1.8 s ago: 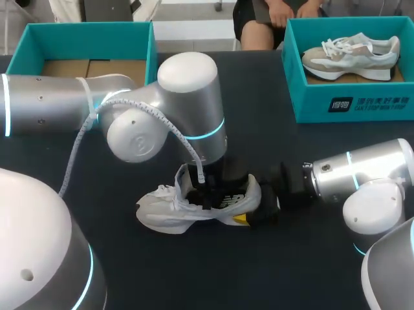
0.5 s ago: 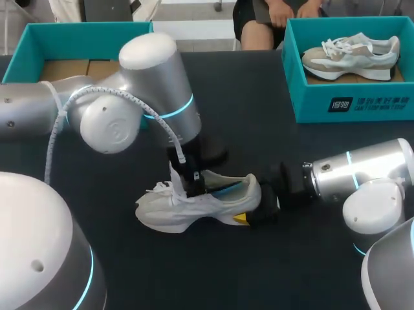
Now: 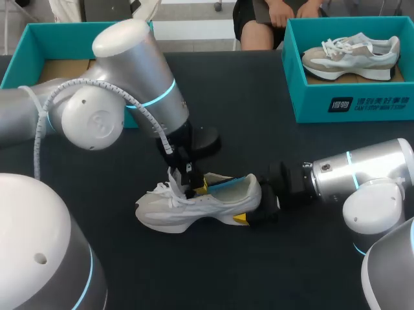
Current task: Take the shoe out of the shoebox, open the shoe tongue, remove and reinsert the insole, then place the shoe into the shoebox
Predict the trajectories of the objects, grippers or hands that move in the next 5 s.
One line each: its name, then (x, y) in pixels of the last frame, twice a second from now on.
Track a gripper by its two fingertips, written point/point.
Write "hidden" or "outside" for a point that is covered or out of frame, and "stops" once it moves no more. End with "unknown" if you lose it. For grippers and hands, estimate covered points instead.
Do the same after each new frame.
black and blue insole: (204, 193) (211, 185) (221, 184) (227, 185) (227, 185) (227, 185) (229, 179) (232, 169) (235, 159) (226, 142) (215, 123)
robot's left gripper: (203, 193)/(203, 194) (214, 182)/(214, 183) (227, 181)/(227, 184) (235, 173)/(234, 201) (239, 180)/(239, 205) (240, 181)/(242, 199) (235, 186)/(235, 190) (239, 179)/(239, 181) (247, 157)/(247, 159) (248, 122)/(248, 123) (225, 102)/(225, 103)

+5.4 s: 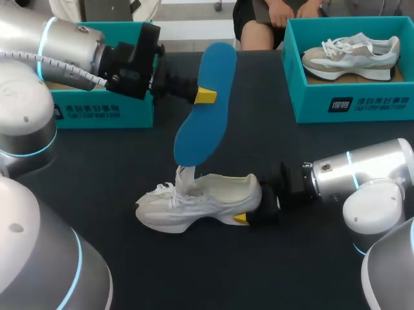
black and blue insole: (206, 108) (208, 101) (210, 94) (212, 88) (221, 97) (227, 107) (228, 111) stops
robot's left gripper: (215, 98)/(215, 99) (215, 98)/(215, 99) (215, 82)/(215, 82) (216, 61)/(216, 60) (225, 66)/(225, 65) (232, 78)/(232, 77) stops

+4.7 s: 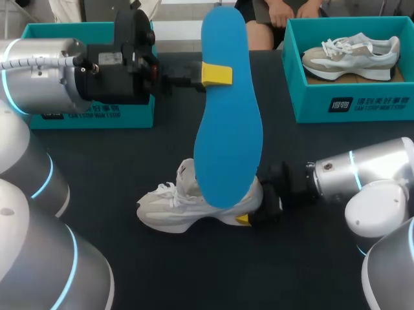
white sneaker: (200, 203) (200, 203) (200, 203) (200, 203) (200, 203) (200, 203) (200, 203) (199, 202) (197, 201) (198, 186) (206, 183)
robot's right gripper: (237, 222)/(238, 194) (244, 219)/(245, 191) (249, 213)/(251, 184) (244, 211)/(249, 180) (239, 208)/(243, 175) (234, 199)/(234, 167) (224, 197)/(223, 167) (215, 198)/(215, 184) (212, 196)/(212, 196) (216, 187)/(216, 187) (224, 189)/(225, 189)

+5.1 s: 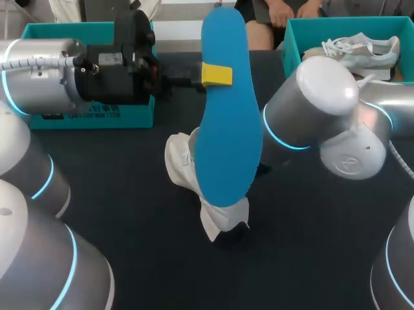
white sneaker: (208, 183) (224, 185) (219, 181) stops
robot's right gripper: (224, 190)/(225, 190) (239, 199)/(240, 199) (236, 191)/(237, 191) (233, 194)/(234, 194) (216, 192)/(241, 196) (226, 185)/(256, 192) (225, 181)/(254, 189) (221, 160)/(246, 175) (227, 142)/(241, 162) (237, 130)/(246, 152) (242, 121)/(249, 144)

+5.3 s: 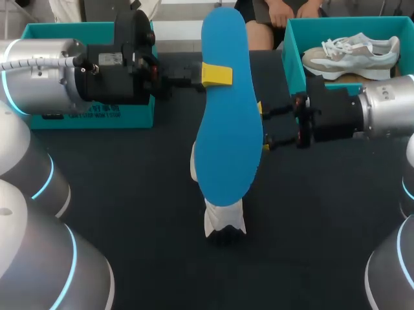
black and blue insole: (228, 111) (210, 102) (197, 90) (198, 95) (190, 126) (188, 134) (189, 142) (205, 151) (220, 154) stops
robot's left gripper: (232, 80)/(232, 79) (210, 93)/(210, 94) (199, 88)/(199, 90) (201, 104)/(201, 107) (191, 133)/(191, 136) (189, 144)/(189, 146) (188, 148)/(188, 150) (205, 168)/(205, 169) (227, 164)/(227, 165) (221, 167)/(221, 168) (203, 155)/(202, 169)
robot's right gripper: (242, 122)/(249, 144) (243, 122)/(250, 144) (243, 122)/(250, 144) (243, 122)/(250, 145) (243, 122)/(250, 145) (242, 122)/(249, 144) (242, 122)/(249, 145) (229, 121)/(234, 145) (221, 132)/(224, 146) (225, 142)/(225, 143) (226, 143)/(226, 144)

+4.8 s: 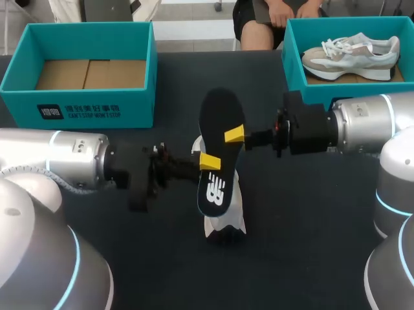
black and blue insole: (220, 152) (218, 155) (215, 159) (213, 161) (211, 164) (210, 167) (210, 169) stops
robot's left gripper: (219, 168)/(218, 174) (185, 141)/(180, 168) (188, 132)/(168, 158) (189, 125)/(166, 155) (210, 114)/(176, 141) (225, 118)/(183, 135) (231, 125)/(185, 131) (231, 122)/(185, 126) (230, 117)/(184, 124) (211, 119)/(169, 131) (189, 118)/(156, 139)
robot's right gripper: (225, 142)/(225, 144) (225, 146)/(225, 147) (219, 150)/(219, 151) (217, 152)/(217, 153) (215, 154)/(215, 155) (214, 156)/(214, 157) (213, 159)/(213, 160) stops

